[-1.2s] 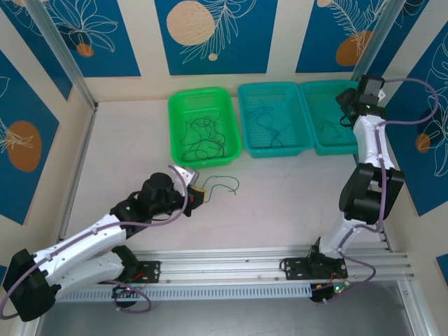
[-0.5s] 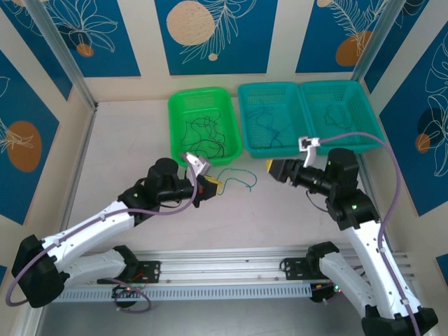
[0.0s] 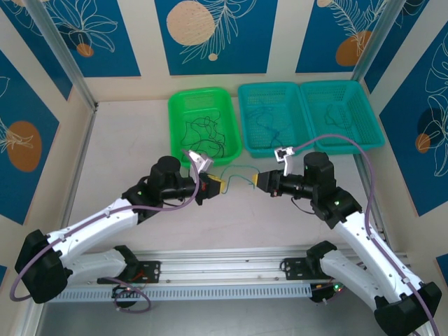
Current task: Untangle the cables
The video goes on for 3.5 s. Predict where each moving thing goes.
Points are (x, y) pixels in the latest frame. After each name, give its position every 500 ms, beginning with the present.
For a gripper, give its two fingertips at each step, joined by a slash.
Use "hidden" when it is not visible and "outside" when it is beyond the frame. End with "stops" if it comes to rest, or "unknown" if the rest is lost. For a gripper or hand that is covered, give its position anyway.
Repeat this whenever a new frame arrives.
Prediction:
green cable: (239, 176) (284, 149) (329, 122) stops
robot's left gripper: (225, 183)/(225, 183) (214, 172)/(226, 188) (202, 161)/(218, 175) (200, 163)/(219, 178) (158, 161)/(184, 169) (125, 175)/(152, 177) (134, 167)/(158, 169) (133, 162)/(157, 163)
robot's right gripper: (253, 177)/(254, 176) (266, 162)/(266, 162) (329, 119)/(330, 120) (337, 101)/(342, 110) (304, 134)/(318, 140) (288, 167)/(311, 169) (286, 158)/(309, 160) (286, 157)/(309, 158)

